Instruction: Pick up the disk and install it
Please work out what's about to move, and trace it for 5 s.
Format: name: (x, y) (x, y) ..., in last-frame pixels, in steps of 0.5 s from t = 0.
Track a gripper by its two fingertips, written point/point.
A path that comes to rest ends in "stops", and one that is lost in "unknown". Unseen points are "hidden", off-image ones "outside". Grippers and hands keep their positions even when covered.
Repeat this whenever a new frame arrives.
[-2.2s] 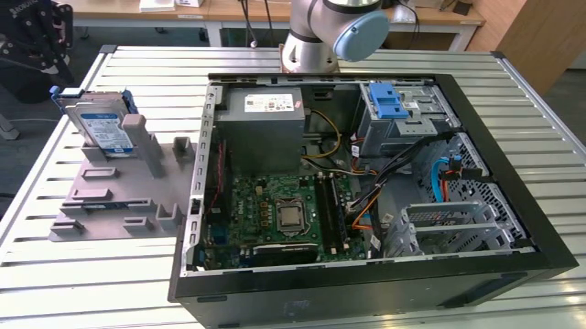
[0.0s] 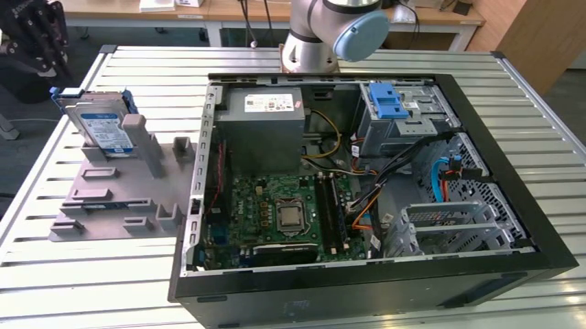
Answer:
gripper: (71, 84)/(68, 90) (74, 81)/(65, 94) (75, 80)/(63, 100) (75, 83)/(63, 103) (76, 84)/(65, 104) (77, 85)/(65, 105) (77, 87)/(66, 107) (78, 88)/(66, 108) (79, 90)/(67, 110) (81, 92)/(69, 112) (82, 94)/(71, 114)

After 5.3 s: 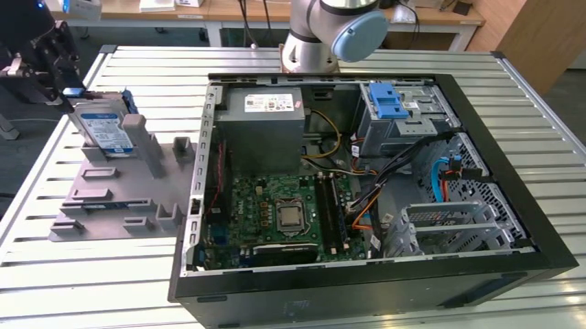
gripper: (83, 95)/(72, 116) (82, 98)/(73, 114) (83, 98)/(74, 115) (84, 99)/(75, 116) (86, 101)/(77, 118) (87, 104)/(79, 121) (88, 105)/(80, 122) stops

